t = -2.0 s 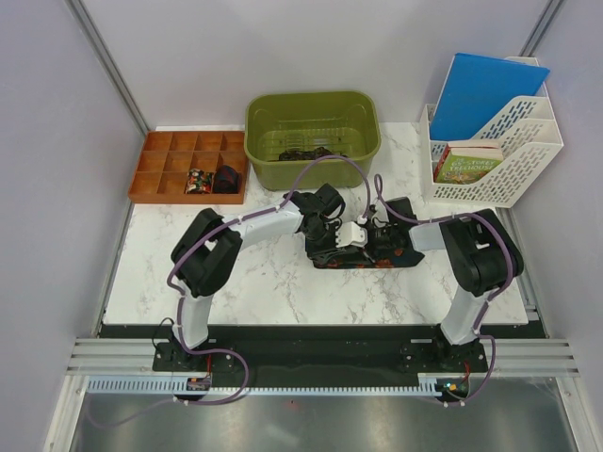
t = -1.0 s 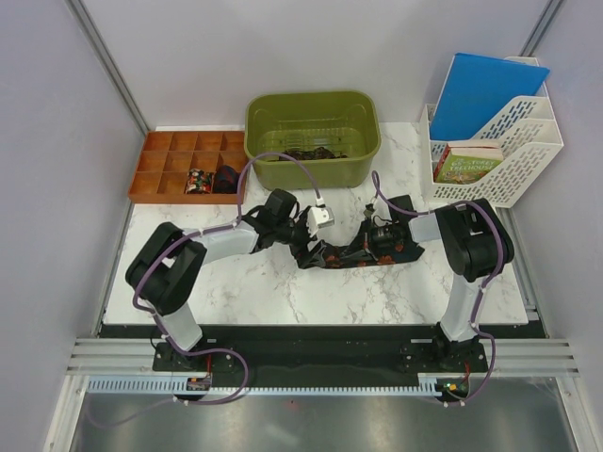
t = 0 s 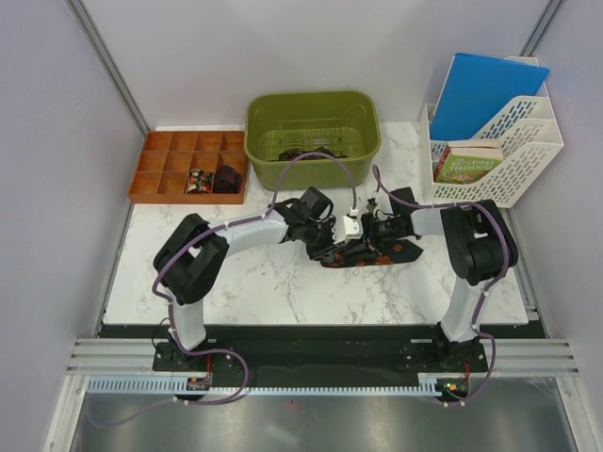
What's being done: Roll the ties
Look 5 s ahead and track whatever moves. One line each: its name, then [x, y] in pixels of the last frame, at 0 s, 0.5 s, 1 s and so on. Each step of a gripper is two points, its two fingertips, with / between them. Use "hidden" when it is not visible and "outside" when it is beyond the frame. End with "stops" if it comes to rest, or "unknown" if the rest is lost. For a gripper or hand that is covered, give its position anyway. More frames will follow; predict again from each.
dark tie with orange flowers: [369, 254] [369, 254] [369, 252] [367, 250] [368, 250] [365, 257] [365, 259] [360, 255] [356, 253] stops
robot's left gripper: [331, 254]/[332, 260] [330, 255]/[331, 261] [329, 253]/[331, 262] [315, 247]/[322, 267] [329, 250]/[335, 267] [327, 253]/[329, 259] [325, 255]/[327, 262] [321, 253]/[323, 259] stops
robot's right gripper: [343, 252]/[347, 256] [343, 249]/[349, 256] [342, 252]/[342, 252] [345, 255]/[345, 255] [345, 255]/[345, 255] [344, 245]/[350, 250] [339, 246]/[350, 257] [345, 242]/[353, 252] [342, 240]/[350, 249] [347, 226]/[354, 232] [358, 249]/[358, 249]

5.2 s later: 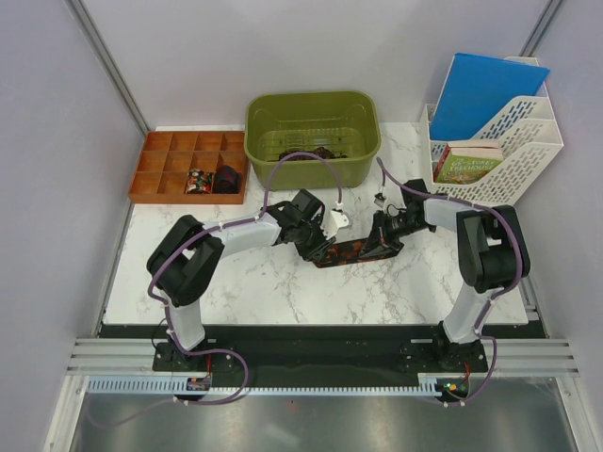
robot's left gripper: [318, 252]/[321, 258] [318, 253]/[321, 258] [318, 253]/[321, 259] [318, 253]/[321, 259] [318, 253]/[321, 258] [319, 253]/[322, 259] [325, 249]/[330, 265] [326, 245]/[333, 269] [336, 250]/[339, 273] [340, 259]/[340, 266] [337, 259]/[337, 267]
robot's right gripper: [361, 255]/[361, 255] [363, 256]/[363, 256] [347, 243]/[352, 246] [330, 239]/[339, 246] [331, 249]/[335, 252] [335, 253]/[335, 253] [345, 258]/[345, 258] [348, 261]/[348, 261] [348, 264]/[348, 264] [345, 259]/[352, 266] [345, 258]/[351, 266]

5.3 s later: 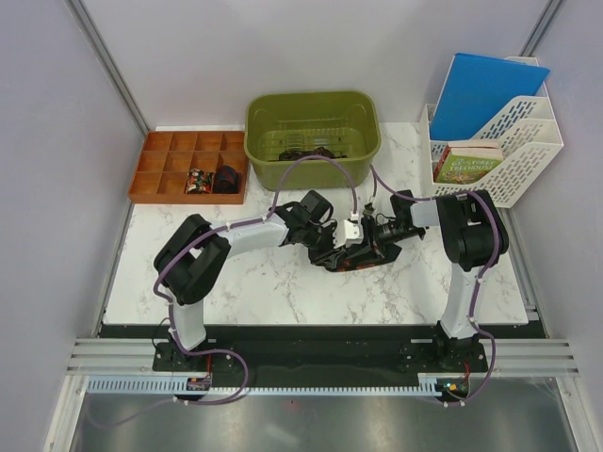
dark tie with orange flowers: [361, 257] [358, 256] [356, 256] [353, 255] [348, 253] stops
robot's left gripper: [334, 258]/[335, 266] [332, 264]/[332, 271] [334, 263]/[335, 270] [330, 261]/[330, 268] [321, 256]/[322, 263] [319, 256]/[320, 262] [318, 256]/[319, 262] [314, 248]/[316, 263] [308, 237]/[314, 262] [321, 237]/[323, 263] [327, 248]/[327, 262]
robot's right gripper: [346, 257]/[351, 263] [350, 255]/[351, 257] [350, 253]/[352, 256] [347, 245]/[353, 252] [334, 237]/[340, 244] [330, 247]/[336, 253] [330, 249]/[332, 251] [333, 253]/[333, 253] [337, 255]/[337, 255] stops

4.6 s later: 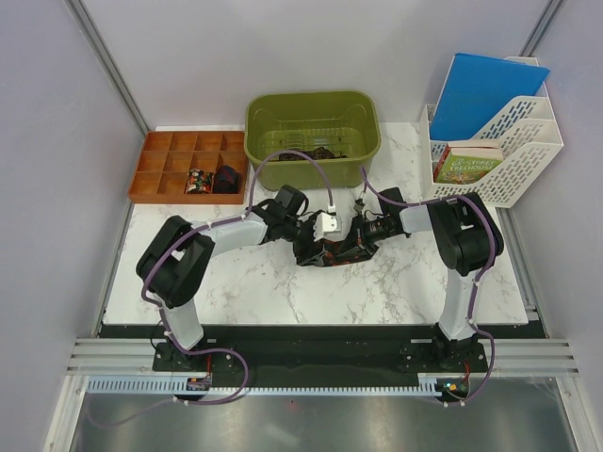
robot's left gripper: [323, 242]/[324, 264] [328, 249]/[328, 262] [330, 253]/[330, 263] [330, 254]/[330, 264] [328, 249]/[330, 266] [316, 235]/[323, 261] [322, 228]/[327, 255] [329, 245]/[330, 266] [329, 248]/[330, 270] [327, 254]/[328, 264] [327, 253]/[328, 263]

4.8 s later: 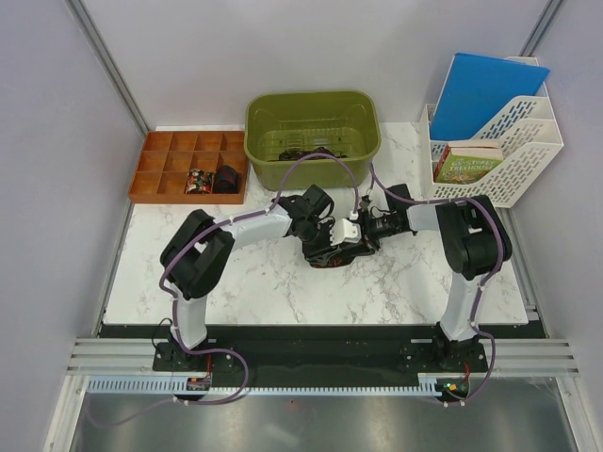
dark tie with orange flowers: [334, 254] [334, 253] [335, 252] [335, 251] [333, 249] [333, 249] [333, 249] [333, 249] [333, 249] [332, 249] [329, 242]
robot's left gripper: [325, 255]/[325, 264] [328, 253]/[328, 263] [327, 250]/[329, 264] [322, 241]/[327, 264] [330, 242]/[333, 255] [330, 248]/[331, 255] [329, 247]/[331, 254] [329, 247]/[331, 254] [329, 248]/[331, 255] [326, 250]/[329, 257] [308, 229]/[320, 249]
robot's right gripper: [337, 249]/[343, 255] [333, 250]/[339, 257] [335, 252]/[335, 252] [343, 253]/[343, 253] [344, 253]/[344, 253] [346, 245]/[350, 248] [351, 235]/[362, 239] [344, 236]/[362, 248] [334, 239]/[347, 251] [336, 246]/[336, 247] [335, 245]/[336, 246]

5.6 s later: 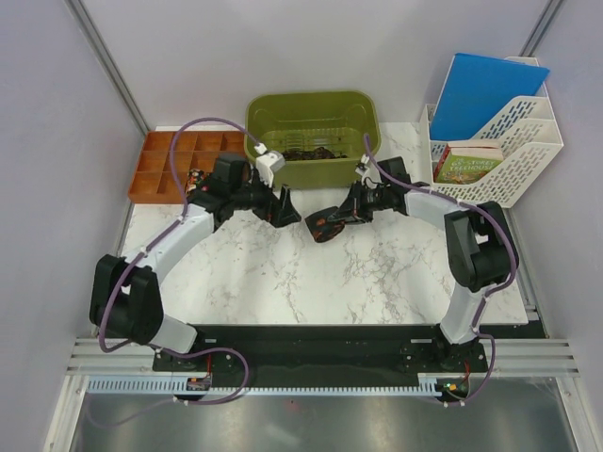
dark tie with orange flowers: [324, 225] [312, 209] [308, 207] [307, 205] [307, 205] [304, 212] [307, 217] [322, 216] [337, 206] [335, 208] [330, 214]
brown compartment tray: [189, 167] [189, 167] [189, 167] [191, 172] [201, 206] [229, 234] [251, 245] [264, 233] [276, 234] [281, 242] [281, 243]
green plastic bin: [313, 138] [313, 138] [313, 138] [313, 138] [321, 139] [325, 139] stops
rolled colorful patterned tie: [199, 182] [199, 182] [199, 182] [200, 186] [212, 224] [231, 257] [249, 270] [267, 256] [288, 256] [293, 264] [293, 266]
rolled maroon and navy tie: hidden [226, 180] [226, 180] [228, 184] [241, 222] [261, 261] [280, 277] [297, 262] [320, 256] [325, 265] [325, 266]
robot's left gripper: [281, 203]/[299, 216] [175, 168]/[196, 166] [151, 173]/[166, 173] [164, 193]/[164, 193] [173, 230]/[173, 230] [184, 259]/[184, 259] [211, 267]/[211, 267] [224, 246]/[224, 246] [244, 260]/[244, 260] [248, 267]/[248, 267] [247, 268]/[247, 268]
robot's right gripper: [333, 222]/[333, 222] [320, 201]/[321, 202] [316, 205]/[317, 205] [315, 201]/[316, 202] [316, 203]/[317, 203] [309, 208]/[310, 208] [316, 213]/[318, 214] [327, 212]/[329, 212] [345, 202]/[346, 202] [342, 203]/[343, 204] [336, 218]/[338, 218]

